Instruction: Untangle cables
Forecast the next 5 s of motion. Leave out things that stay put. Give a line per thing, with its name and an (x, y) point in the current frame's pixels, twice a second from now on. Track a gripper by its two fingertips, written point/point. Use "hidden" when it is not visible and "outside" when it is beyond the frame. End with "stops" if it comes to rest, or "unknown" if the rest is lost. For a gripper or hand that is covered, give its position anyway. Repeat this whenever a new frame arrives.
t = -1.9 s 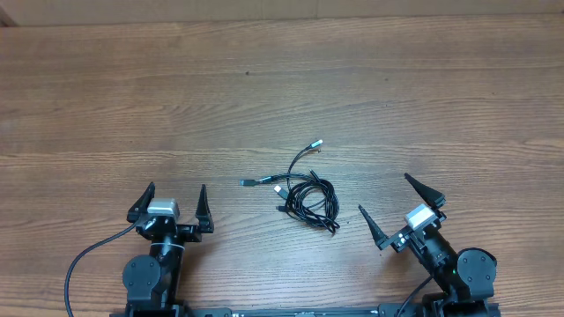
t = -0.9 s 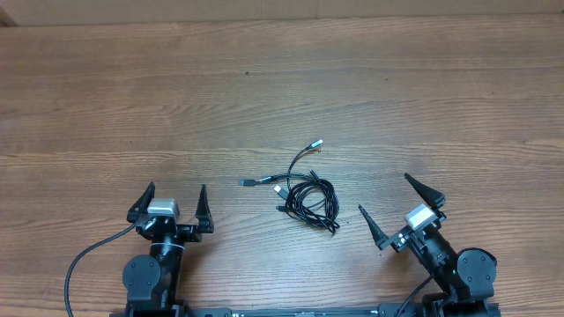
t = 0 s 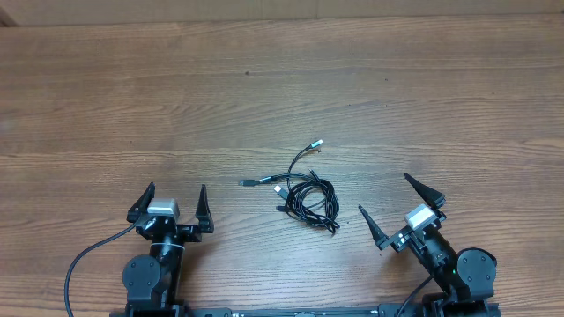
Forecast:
robot's left gripper: (156, 184)/(203, 187) (156, 184)/(203, 187) (156, 184)/(203, 187) (156, 184)/(203, 187) (156, 184)/(203, 187) (156, 184)/(203, 187) (164, 185)/(210, 191) (166, 191)/(213, 198) (193, 169)/(235, 177) (249, 177)/(285, 193) (261, 176)/(296, 190)

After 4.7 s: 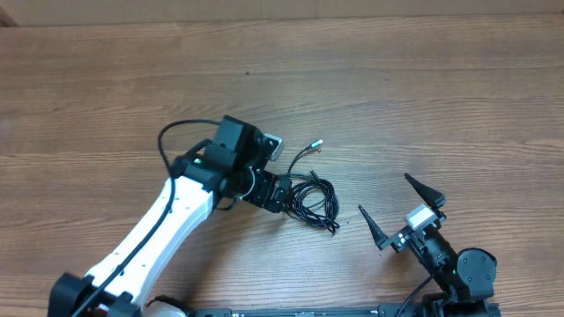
tangled black cable bundle: (305, 194) (305, 194) (305, 194) (305, 194) (305, 194) (305, 194) (307, 196) (310, 187) (313, 177) (312, 165) (305, 151)
robot's left gripper: (255, 180)/(291, 195) (269, 181)/(303, 194) (275, 187)/(310, 200) (279, 189)/(315, 206) (280, 189)/(312, 204) (280, 190)/(312, 205) (294, 193)/(301, 196) (297, 195)/(297, 195) (305, 176)/(305, 176) (299, 163)/(300, 163) (287, 147)/(288, 147)

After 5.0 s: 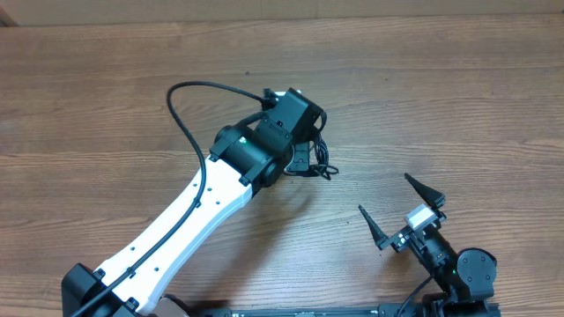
tangled black cable bundle: (305, 151) (295, 151) (288, 150) (286, 154) (283, 159) (284, 165) (285, 171) (281, 172) (275, 172) (263, 180) (274, 173)
robot's left gripper: (287, 147)/(288, 147) (279, 151)/(280, 151) (270, 150)/(271, 150) (271, 150)/(271, 150) (271, 149)/(271, 150) (282, 154)/(283, 154) (274, 165)/(275, 165) (273, 165)/(273, 165) (274, 169)/(274, 169) (261, 175)/(261, 175) (271, 167)/(272, 167)
robot's right gripper: (362, 205)/(403, 175) (362, 205)/(403, 175) (362, 205)/(403, 175) (367, 200)/(407, 171) (367, 206)/(402, 179) (348, 211)/(369, 171) (350, 212)/(359, 175) (336, 184)/(340, 168) (298, 208)/(302, 193) (296, 203)/(301, 187) (297, 203)/(302, 191)

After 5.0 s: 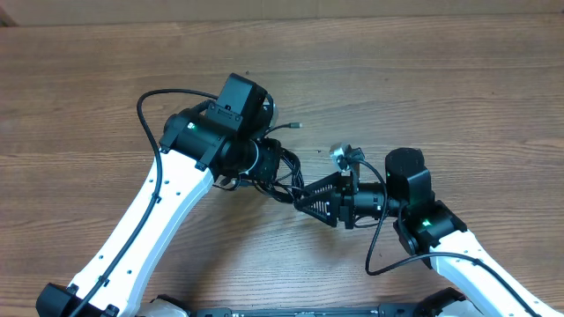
tangled black cable bundle: (274, 173) (273, 174) (273, 175) (271, 179) (275, 179) (278, 182) (274, 185) (268, 180) (216, 199) (263, 188) (286, 178)
robot's left gripper: (271, 167)/(272, 167) (274, 167)/(274, 167) (278, 168)/(278, 168) (264, 170)/(264, 170) (251, 174)/(251, 174) (251, 175)/(251, 174) (243, 175)/(243, 175) (228, 185)/(229, 185) (207, 188)/(207, 188) (250, 169)/(250, 169) (284, 155)/(284, 155)
robot's right gripper: (297, 203)/(302, 191) (284, 213)/(289, 204) (290, 202)/(290, 202) (305, 186)/(305, 186) (319, 177)/(319, 177) (329, 183)/(329, 183) (329, 181)/(329, 181) (320, 160)/(320, 160) (326, 162)/(326, 162) (313, 166)/(332, 164) (308, 183)/(320, 171)

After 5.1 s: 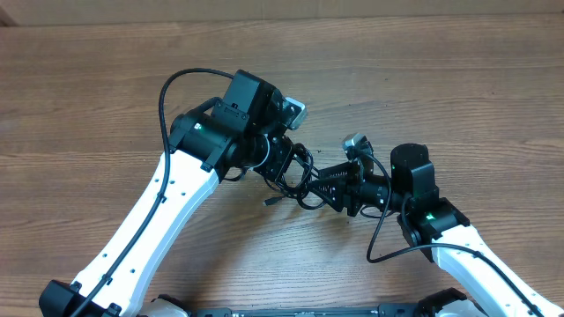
tangled black cable bundle: (291, 176) (293, 178) (291, 180) (284, 178) (280, 176) (275, 175) (271, 175) (261, 179) (289, 183) (290, 183) (288, 191)
robot's left gripper: (288, 158)/(288, 158) (295, 164)/(295, 164) (287, 155)/(287, 155) (271, 140)/(272, 140) (254, 137)/(254, 137) (243, 146)/(244, 146) (245, 146)/(245, 146) (242, 145)/(242, 145) (281, 156)/(281, 156) (284, 157)/(284, 157) (266, 144)/(300, 168)
robot's right gripper: (309, 183)/(318, 173) (314, 189)/(325, 178) (319, 190)/(319, 190) (307, 212)/(307, 212) (308, 224)/(308, 224) (316, 180)/(316, 180) (345, 201)/(345, 201) (333, 188)/(356, 195) (316, 193)/(336, 178) (313, 199)/(330, 185) (312, 197)/(329, 187)

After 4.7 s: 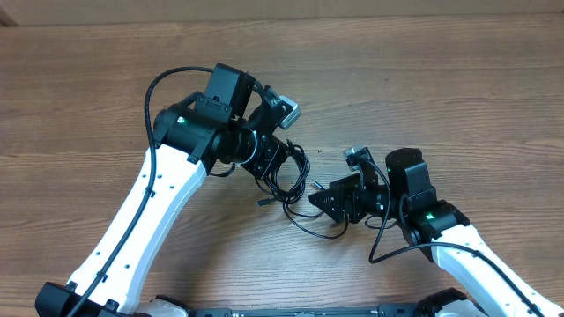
tangled black cable bundle: (290, 183) (287, 195) (287, 195) (287, 194) (287, 193) (287, 193) (283, 193) (290, 188) (302, 186) (309, 187) (314, 187)
robot's left gripper: (284, 157)/(284, 157) (256, 144)/(293, 166) (236, 184)/(278, 187) (237, 201)/(276, 199) (230, 190)/(270, 185) (234, 187)/(273, 182) (252, 187)/(255, 187) (256, 174)/(256, 174) (272, 163)/(273, 163) (275, 162)/(275, 162) (287, 163)/(287, 164)
robot's right gripper: (312, 197)/(329, 186) (312, 197)/(329, 187) (314, 193)/(332, 186) (314, 193)/(332, 186) (314, 193)/(332, 185) (314, 192)/(333, 185) (315, 192)/(333, 185) (308, 191)/(319, 189) (305, 191)/(311, 192) (308, 186)/(317, 191) (312, 181)/(320, 185)

